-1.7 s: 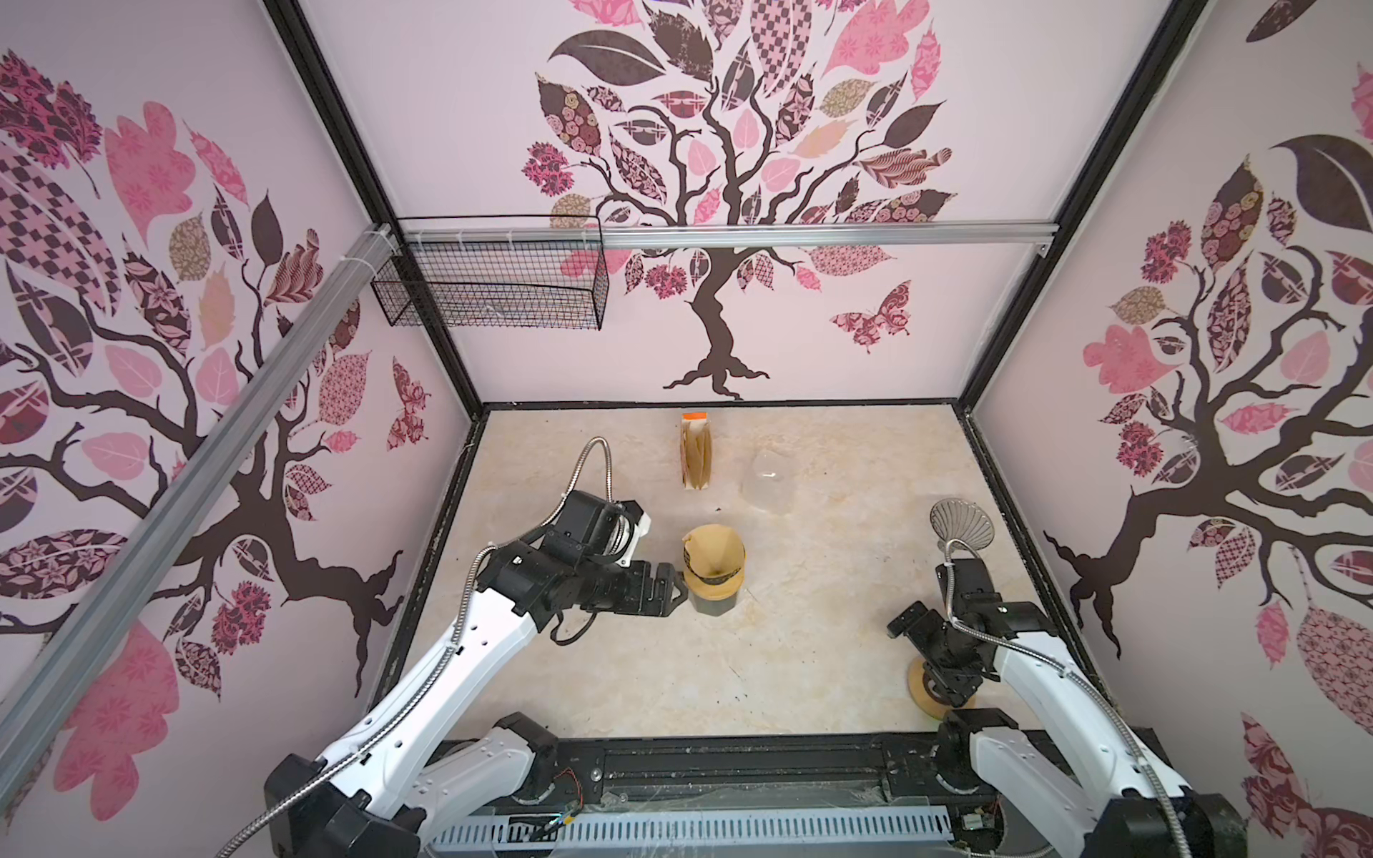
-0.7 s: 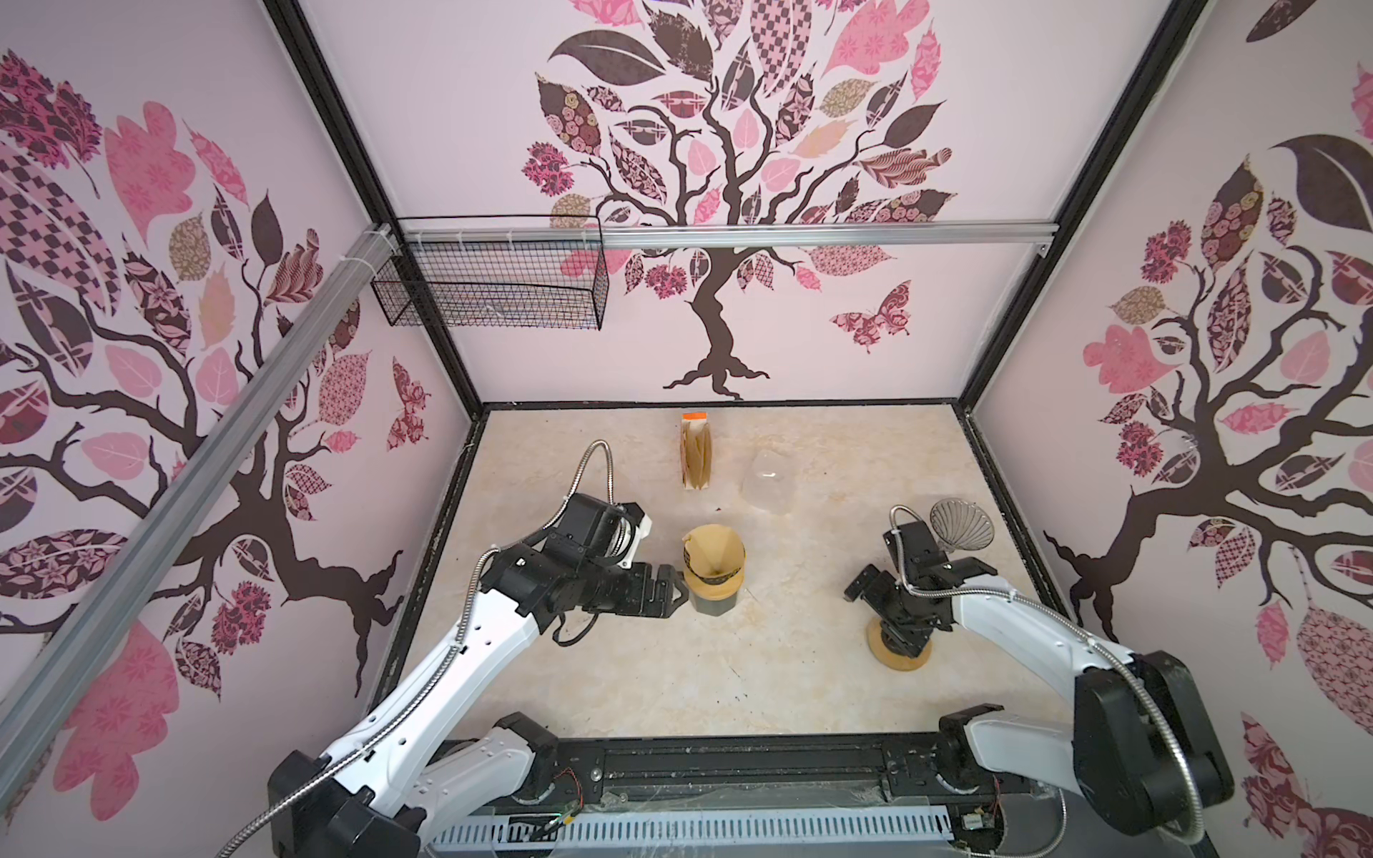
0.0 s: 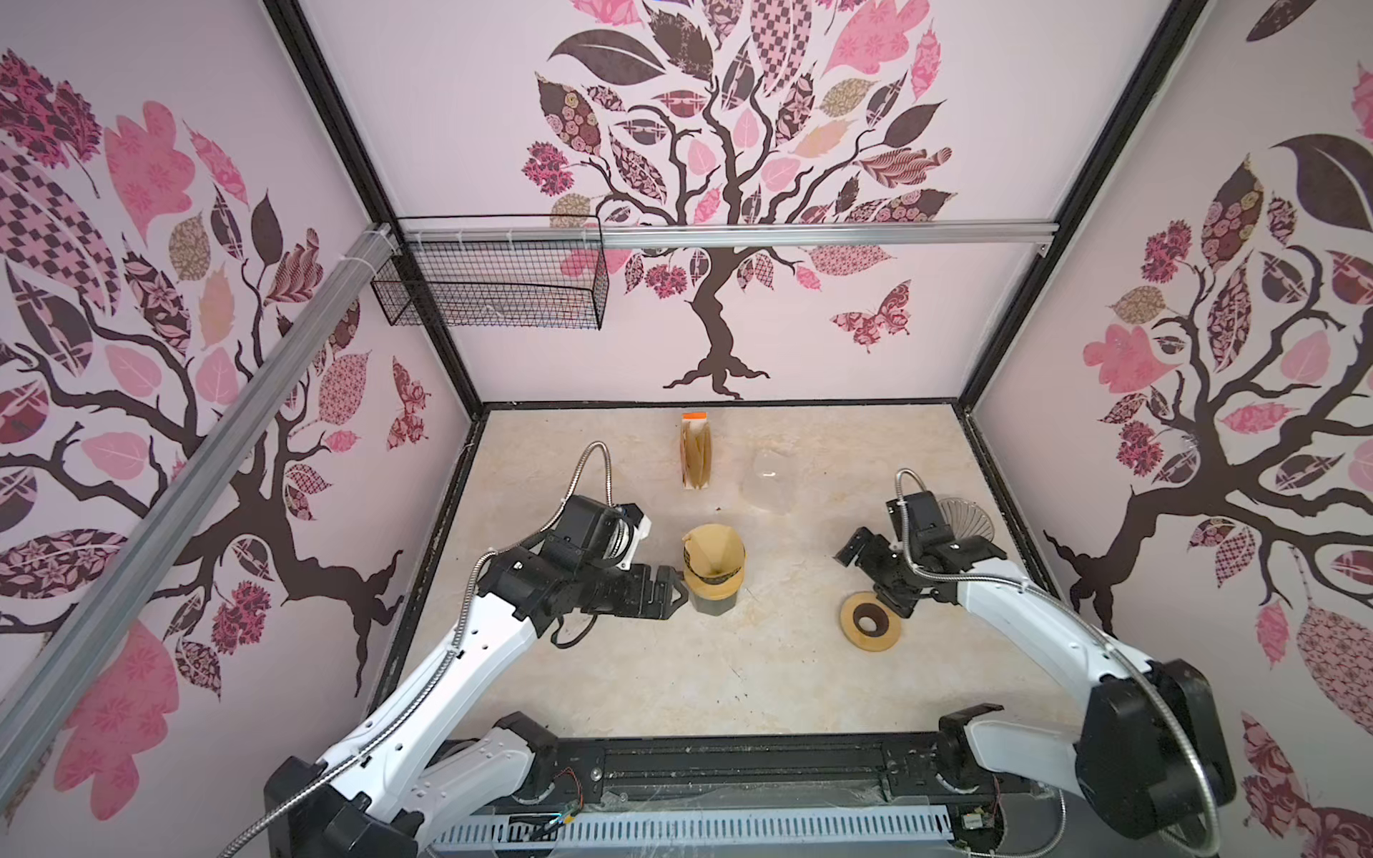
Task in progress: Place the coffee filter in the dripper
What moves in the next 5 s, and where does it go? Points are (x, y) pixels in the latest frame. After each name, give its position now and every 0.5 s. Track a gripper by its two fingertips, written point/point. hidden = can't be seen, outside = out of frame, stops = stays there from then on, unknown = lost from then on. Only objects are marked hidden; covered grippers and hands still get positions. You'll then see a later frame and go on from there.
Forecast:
wooden ring dripper holder: (871, 620) (870, 620) (869, 620) (864, 615) (863, 612) (861, 610) (860, 570) (824, 483) (787, 432) (771, 449) (768, 458)
left gripper: (686, 598)/(680, 575) (678, 598)/(674, 574) (669, 598)/(668, 573) (680, 594)/(676, 571) (682, 594)/(678, 571) (684, 594)/(680, 571) (684, 594)/(680, 571) (687, 562)/(684, 544) (690, 537)/(687, 521) stops
right gripper: (882, 596)/(903, 616) (875, 603)/(892, 625) (868, 610)/(882, 635) (864, 612)/(881, 630) (863, 613)/(878, 627) (862, 612)/(876, 623) (862, 572)/(875, 583) (828, 485)/(840, 494) (794, 434)/(805, 442) (779, 449)/(790, 458) (777, 456)/(787, 465)

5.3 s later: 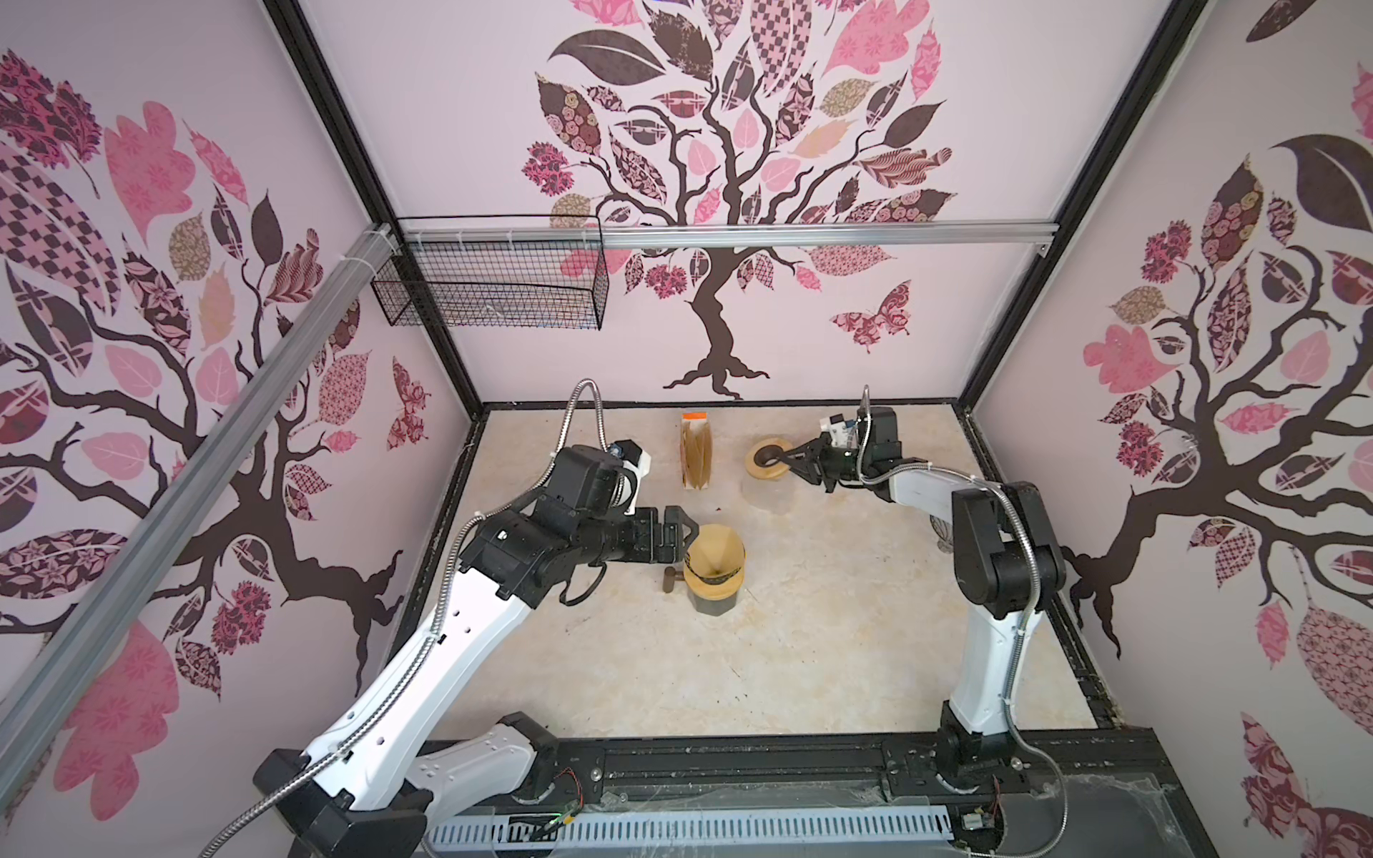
left gripper: (697, 534)/(693, 519) (698, 530)/(696, 516) (700, 527)/(697, 514) (701, 526)/(696, 513) (699, 527)/(695, 514) (697, 527)/(693, 514) (697, 523)/(693, 511) (695, 525)/(690, 512) (694, 544)/(690, 530) (705, 565)/(700, 550) (709, 564)/(705, 549)
right gripper: (777, 455)/(787, 463) (779, 454)/(790, 462) (784, 453)/(795, 463) (786, 456)/(796, 467) (787, 457)/(796, 471) (789, 459)/(798, 474) (796, 456)/(806, 474) (816, 444)/(836, 469) (872, 444)/(907, 477) (940, 480)/(972, 517) (959, 515)/(983, 545)

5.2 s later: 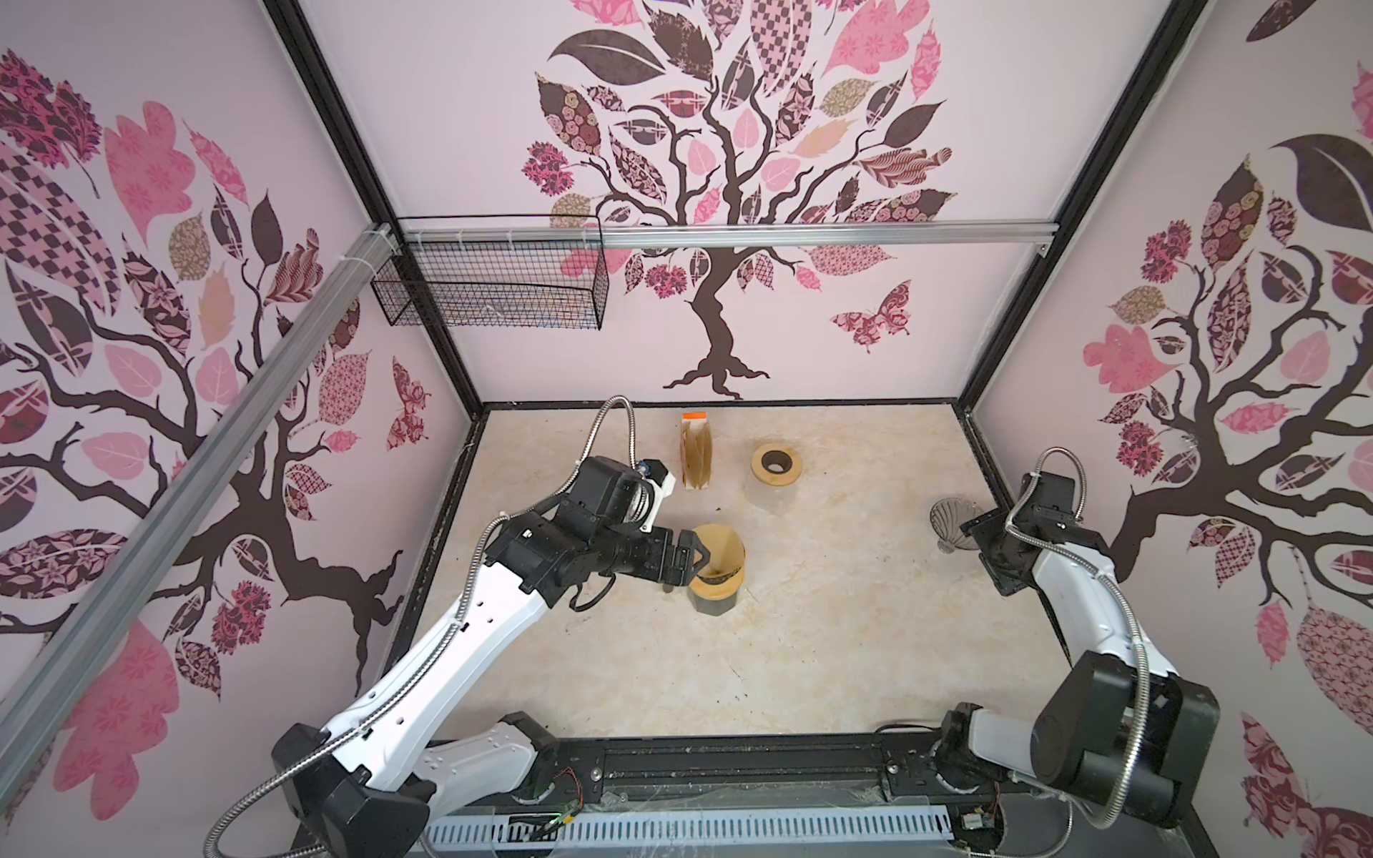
grey ribbed glass dripper: (961, 526) (961, 526) (961, 526) (957, 523) (948, 516) (928, 477) (868, 421) (804, 417) (791, 434) (781, 446) (779, 448)
left gripper: (708, 562)/(704, 547) (705, 560)/(700, 545) (701, 558)/(697, 543) (701, 558)/(697, 543) (702, 557)/(698, 543) (704, 555)/(700, 542) (703, 552)/(701, 539) (701, 548)/(699, 535) (700, 545)/(696, 532) stops
right gripper: (961, 528)/(980, 553) (962, 530)/(976, 551) (963, 532)/(972, 549) (962, 531)/(968, 545) (959, 526)/(963, 538) (943, 490)/(946, 501) (884, 437)/(888, 444) (821, 428)/(825, 434) (809, 441)/(812, 447) (801, 449)/(804, 456) (798, 451)/(802, 458)

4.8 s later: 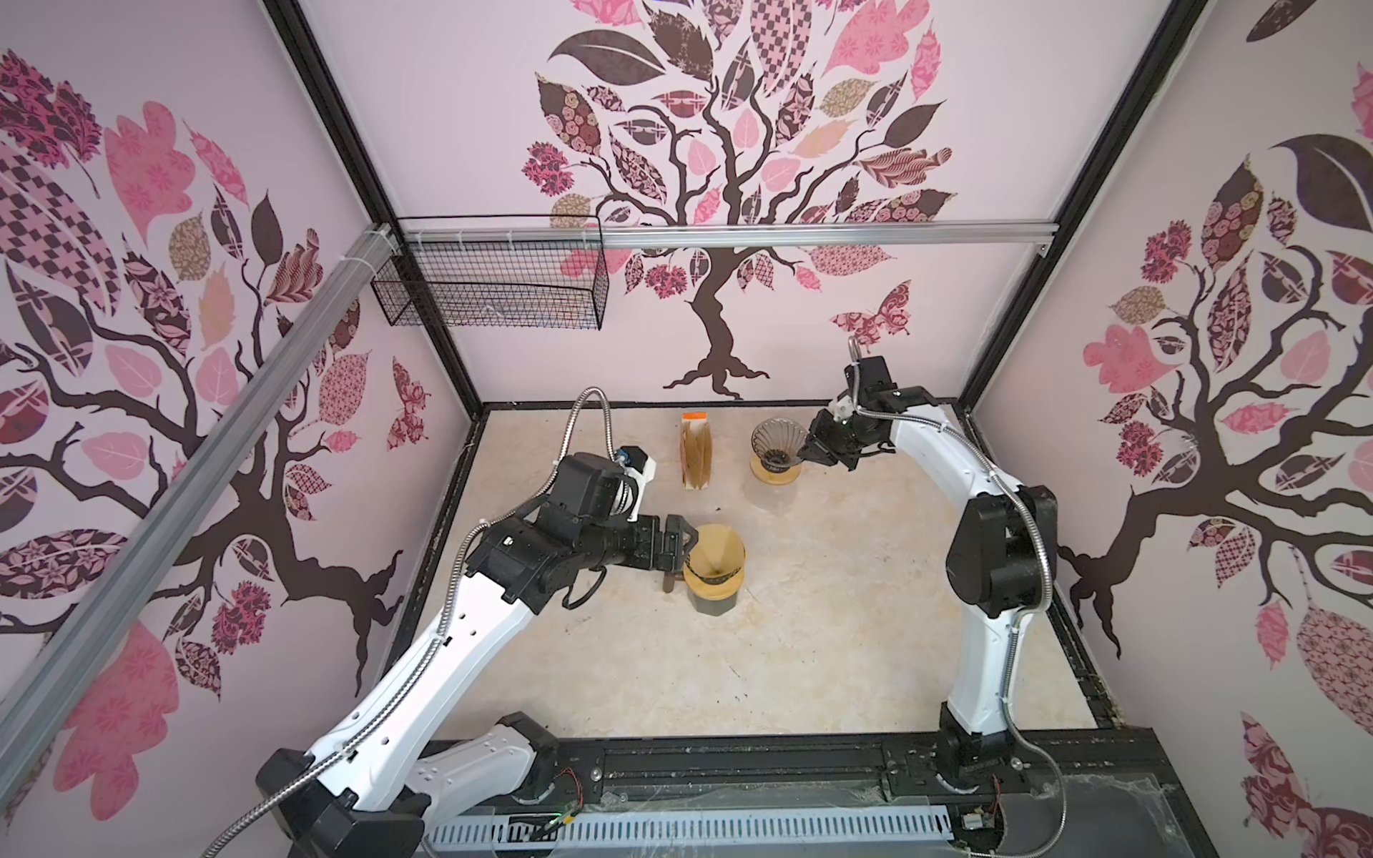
wooden ring dripper holder: (777, 461) (777, 461) (769, 473) (762, 484) stops
clear glass carafe: (770, 480) (770, 480) (765, 492) (759, 504) (757, 508) stops
grey ribbed glass dripper: (779, 448) (779, 448) (772, 458) (764, 468) stops
left gripper: (697, 538)/(693, 526) (695, 534)/(693, 521) (710, 505)/(707, 493) (725, 475)/(722, 464) (735, 462)/(730, 452) (740, 460)/(736, 451) (742, 459)/(738, 451) stops
right gripper: (798, 450)/(802, 457) (798, 453)/(802, 459) (792, 461)/(795, 467) (786, 469)/(788, 475) stops

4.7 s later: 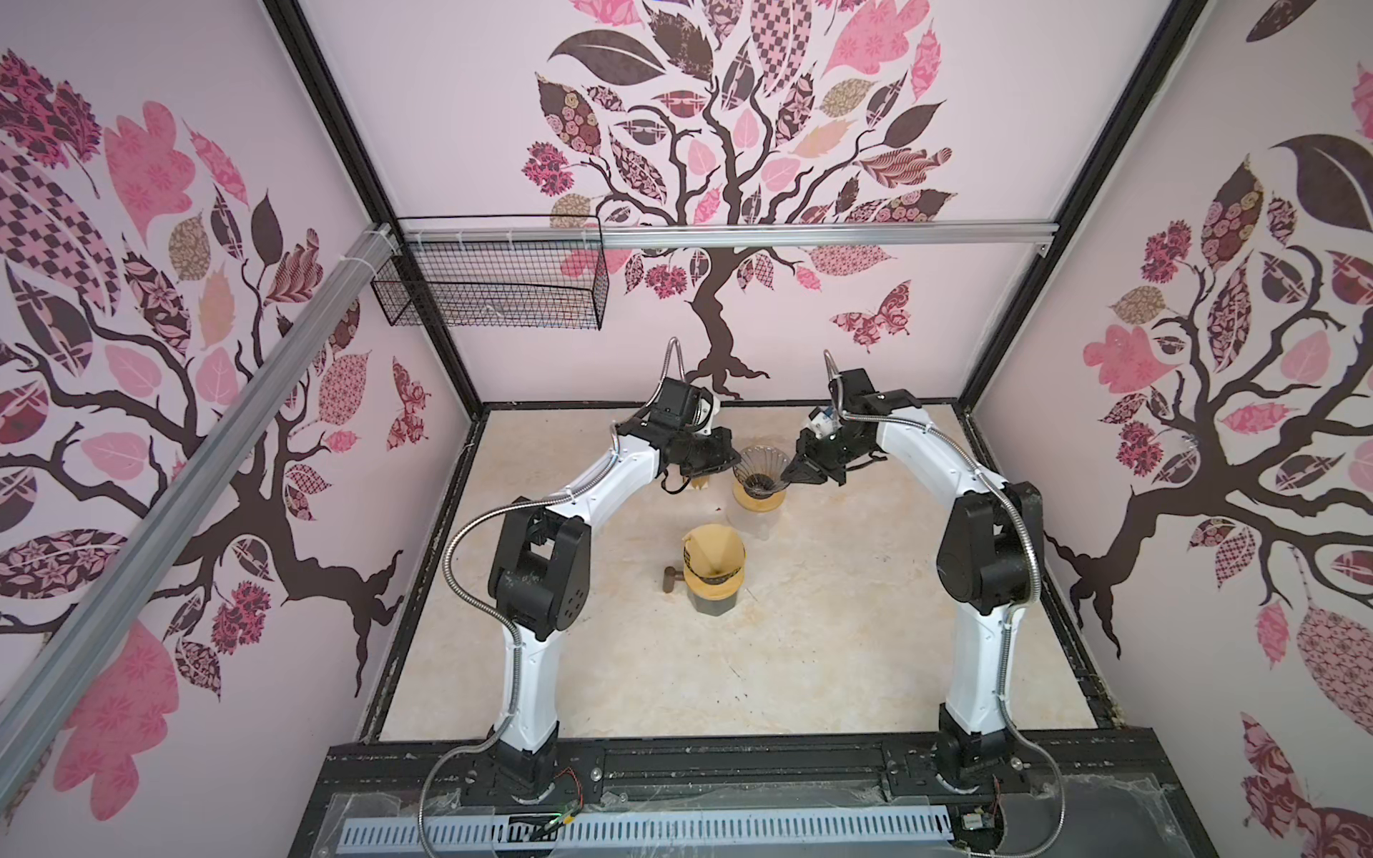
left gripper: (740, 461)/(738, 455) (749, 470)/(747, 464) (753, 478)/(751, 471) (754, 482)/(752, 475) (754, 485)/(752, 478) (754, 487)/(752, 479) (731, 441)/(727, 431) (704, 444)/(710, 436) (692, 446)/(704, 441) stops
right gripper: (781, 472)/(785, 478) (792, 483)/(794, 489) (795, 488)/(798, 495) (792, 486)/(801, 494) (793, 479)/(805, 489) (795, 470)/(811, 481) (810, 452)/(833, 465) (817, 482)/(842, 496) (818, 497)/(845, 512) stops

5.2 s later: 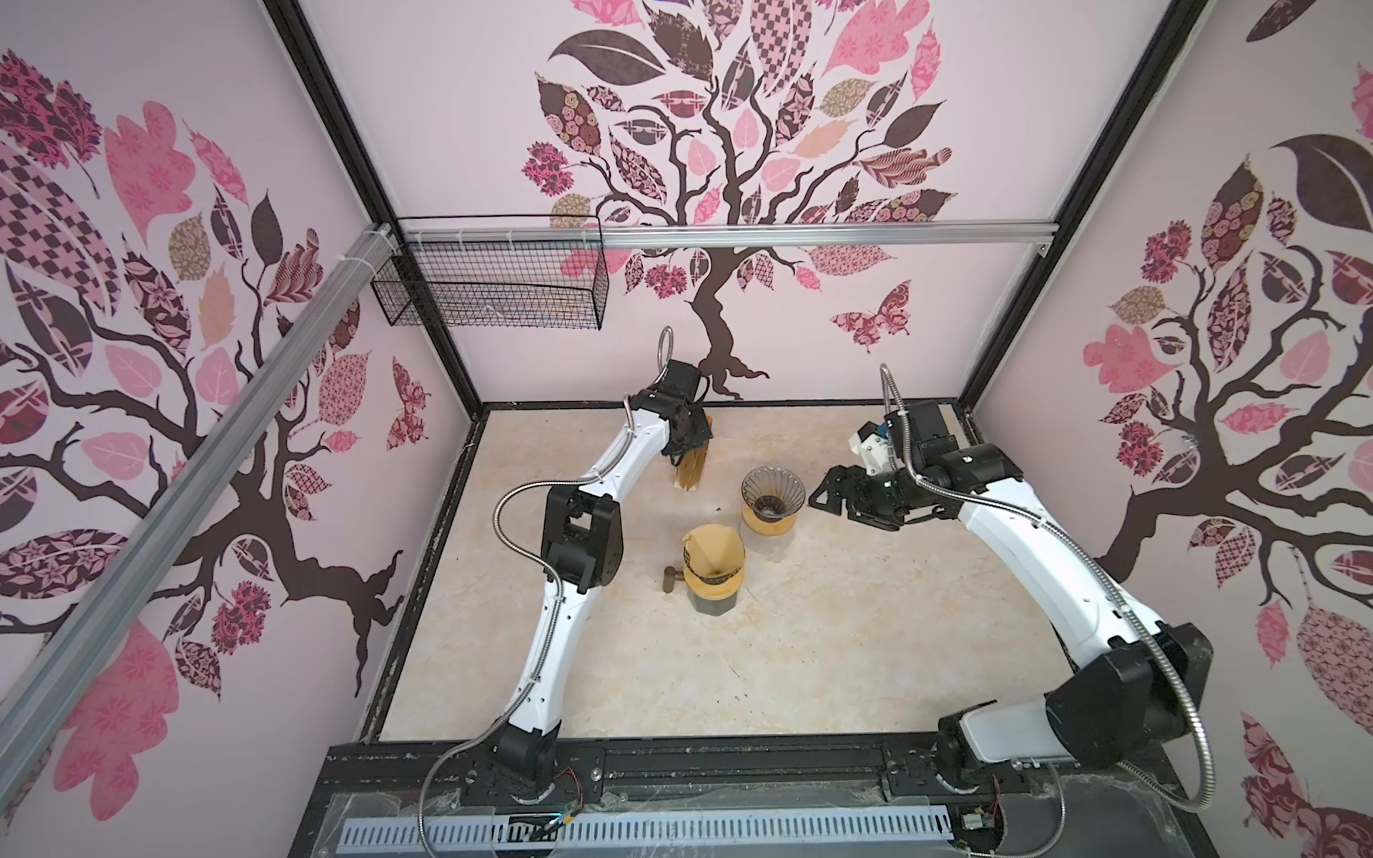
brown paper coffee filter: (684, 457) (684, 457) (684, 457) (682, 457) (680, 457) (673, 447) (677, 436) (706, 454) (742, 488) (751, 498) (762, 491)
left gripper: (689, 453)/(701, 446) (684, 455)/(697, 448) (684, 455)/(695, 450) (684, 450)/(691, 448) (682, 448)/(689, 446) (676, 435)/(682, 432) (680, 426)/(685, 423) (714, 440)/(717, 434) (757, 479)/(762, 473) (768, 490)/(773, 486) (781, 495)/(785, 491)
right gripper: (809, 502)/(841, 515) (802, 500)/(835, 513) (800, 500)/(832, 513) (798, 498)/(830, 510) (798, 495)/(830, 508) (801, 492)/(831, 505) (807, 478)/(837, 494) (823, 471)/(848, 489) (836, 480)/(860, 502) stops

